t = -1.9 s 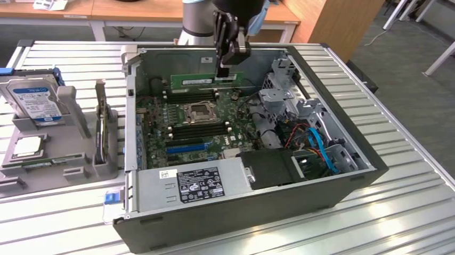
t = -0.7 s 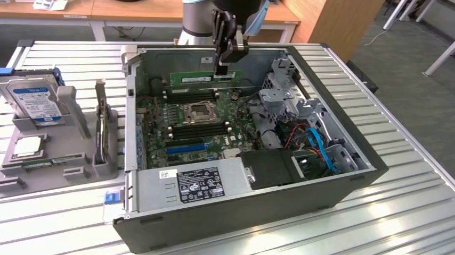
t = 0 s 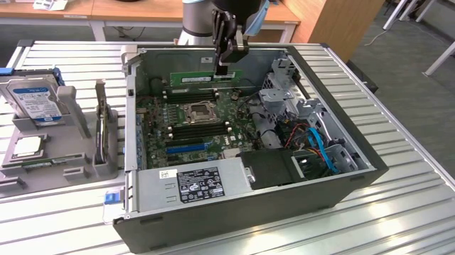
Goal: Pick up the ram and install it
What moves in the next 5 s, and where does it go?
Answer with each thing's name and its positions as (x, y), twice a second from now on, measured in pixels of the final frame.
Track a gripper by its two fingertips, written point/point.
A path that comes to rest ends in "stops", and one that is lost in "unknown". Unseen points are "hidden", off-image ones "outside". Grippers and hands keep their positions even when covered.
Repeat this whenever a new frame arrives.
green RAM stick: (206, 79) (205, 84) (205, 87) (205, 89) (205, 91) (205, 92) (204, 93) (204, 94) (204, 95) (204, 96) (204, 99)
black robot gripper: (221, 75)/(221, 72) (220, 81)/(220, 78) (220, 84)/(220, 81) (220, 86)/(220, 83) (219, 87)/(219, 84) (219, 88)/(219, 85) (219, 90)/(219, 87) (219, 91)/(219, 88) (218, 92)/(218, 89) (218, 94)/(218, 91) (217, 97)/(217, 94)

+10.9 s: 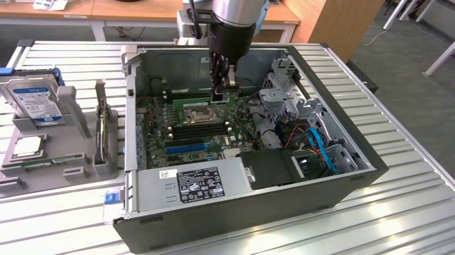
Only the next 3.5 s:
black robot gripper: (217, 101)/(217, 98) (217, 102)/(217, 99) (217, 102)/(217, 99) (216, 103)/(216, 100) (216, 104)/(216, 102) (216, 106)/(216, 103) stops

